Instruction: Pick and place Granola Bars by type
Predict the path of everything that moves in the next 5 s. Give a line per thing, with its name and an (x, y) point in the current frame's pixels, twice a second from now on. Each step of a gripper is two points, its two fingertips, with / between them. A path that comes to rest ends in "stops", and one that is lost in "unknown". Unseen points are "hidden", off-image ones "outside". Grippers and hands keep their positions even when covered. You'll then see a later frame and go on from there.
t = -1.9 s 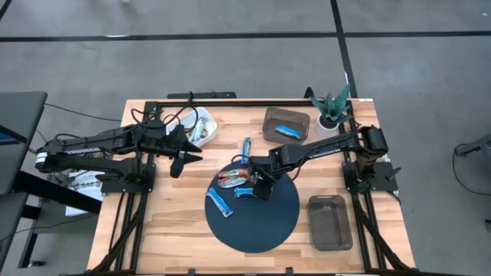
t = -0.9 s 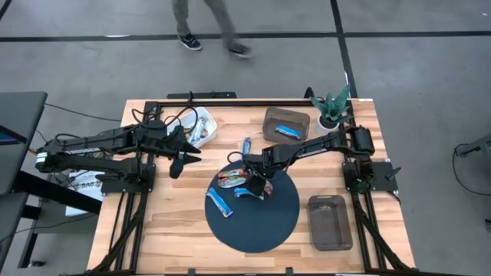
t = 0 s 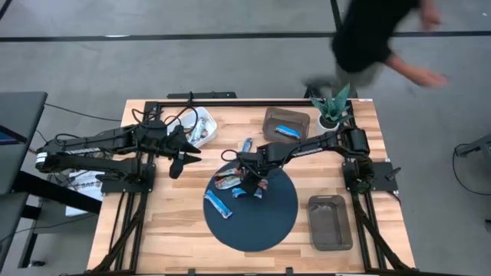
red and silver granola bar: (261, 182) (265, 145) (279, 123) (280, 126) (280, 130) (280, 134) (280, 134) hidden (280, 134) stops
robot's left gripper: (201, 153)/(202, 159) (201, 152)/(202, 159) (201, 150)/(202, 157) (201, 149)/(202, 155) (202, 145)/(203, 151) (202, 144)/(204, 150) (202, 144)/(204, 150) (201, 147)/(202, 153) (198, 150)/(199, 156) stops
robot's right gripper: (252, 178)/(252, 178) (266, 135)/(266, 135) (277, 112)/(277, 112) (285, 114)/(285, 114) (279, 121)/(280, 121) (272, 127)/(277, 121) (253, 147)/(256, 141) (236, 179)/(236, 171) (235, 178)/(235, 171) (240, 171)/(241, 165) (242, 175)/(242, 169)

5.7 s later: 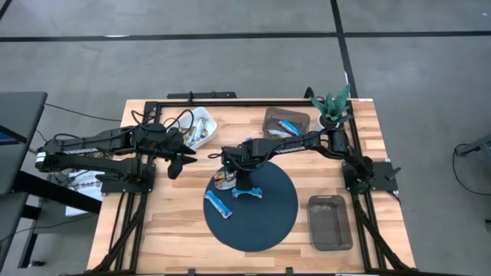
orange granola bar: (229, 174) (229, 174) (229, 173) (230, 166) (232, 163) (250, 151) (267, 138) (281, 128) stops
robot's right gripper: (239, 176)/(239, 170) (239, 177)/(239, 172) (239, 174)/(239, 174) (236, 166)/(236, 166) (243, 166)/(243, 166) (260, 135)/(260, 135) (287, 123)/(287, 123) (286, 126)/(289, 123) (253, 150)/(255, 143) (240, 183)/(238, 175) (242, 185)/(240, 178)

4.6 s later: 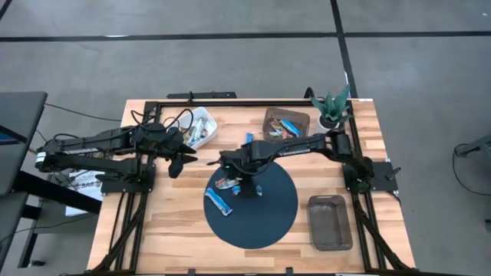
silver and blue granola bar: (230, 182) (229, 181) (229, 178) (229, 177) (229, 177) (229, 176) (229, 176) (229, 175) (238, 158) (258, 121) (278, 119)
robot's right gripper: (241, 184)/(240, 176) (241, 185)/(240, 178) (241, 181)/(241, 176) (233, 176)/(233, 171) (233, 177)/(232, 170) (231, 179)/(231, 170) (238, 182)/(237, 173) (238, 178)/(238, 175) (239, 164)/(240, 162) (265, 130)/(266, 127) (280, 122)/(282, 121)

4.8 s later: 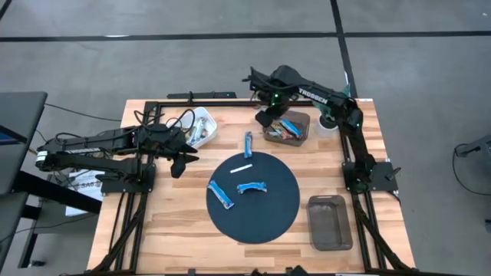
silver and blue granola bar: (274, 112) (283, 130) (283, 135) stops
robot's left gripper: (198, 152)/(199, 158) (199, 151)/(200, 157) (199, 151)/(200, 157) (199, 151)/(201, 157) (202, 150)/(204, 155) (216, 179)/(217, 185) (221, 195)/(222, 201) (217, 194)/(217, 201) (220, 187)/(218, 198) (222, 189)/(219, 200) (228, 192)/(227, 196)
robot's right gripper: (276, 119)/(277, 118) (285, 132)/(287, 131) (282, 133)/(287, 128) (271, 132)/(275, 124) (279, 159)/(279, 150) (295, 179)/(294, 171) (291, 178)/(291, 170) (292, 183)/(290, 175) stops

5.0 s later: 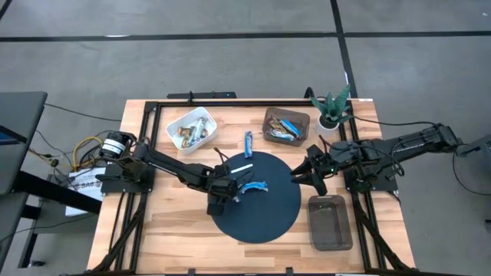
blue and yellow granola bar: (229, 193) (247, 180) (272, 152) (276, 151) (281, 149) (293, 160) (311, 179) (328, 197) (334, 207) (333, 212) (331, 218)
robot's left gripper: (228, 192)/(227, 196) (247, 181)/(248, 183) (273, 153)/(274, 154) (279, 153)/(280, 154) (284, 153)/(285, 154) (284, 151)/(285, 152) (282, 148)/(285, 153) (276, 146)/(280, 154) (275, 148)/(279, 156) (272, 148)/(276, 156) (268, 145)/(274, 153)
robot's right gripper: (291, 181)/(290, 175) (291, 180)/(290, 173) (286, 166)/(287, 159) (284, 152)/(286, 141) (280, 152)/(281, 140) (280, 147)/(280, 144) (287, 154)/(287, 152) (316, 192)/(316, 191) (335, 210)/(335, 209) (335, 213)/(336, 209) (334, 215)/(334, 209)

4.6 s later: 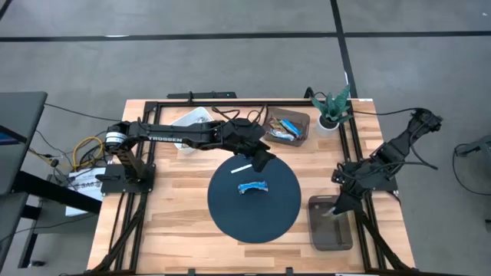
blue and yellow granola bar: (333, 212) (331, 219) (329, 226) (328, 232) stops
blue granola bar: (248, 145) (248, 145) (248, 145) (248, 145) (250, 145) (251, 144) (255, 142) (266, 135) (278, 141) (291, 154) (294, 155)
robot's left gripper: (271, 148)/(275, 156) (264, 142)/(271, 149) (246, 131)/(254, 135) (242, 143)/(251, 146) (248, 148)/(256, 150) (249, 149)/(252, 150) (254, 145)/(256, 146) (265, 142)/(267, 143) (274, 146)/(275, 148) (290, 160)/(291, 162) (296, 165)/(296, 167)
robot's right gripper: (335, 214)/(335, 209) (333, 214)/(333, 207) (315, 195)/(314, 187) (307, 181)/(307, 172) (307, 181)/(307, 172) (302, 163)/(305, 157) (304, 161)/(306, 156) (306, 176)/(306, 171) (305, 171)/(305, 166) (304, 165)/(303, 159) (302, 165)/(300, 153)

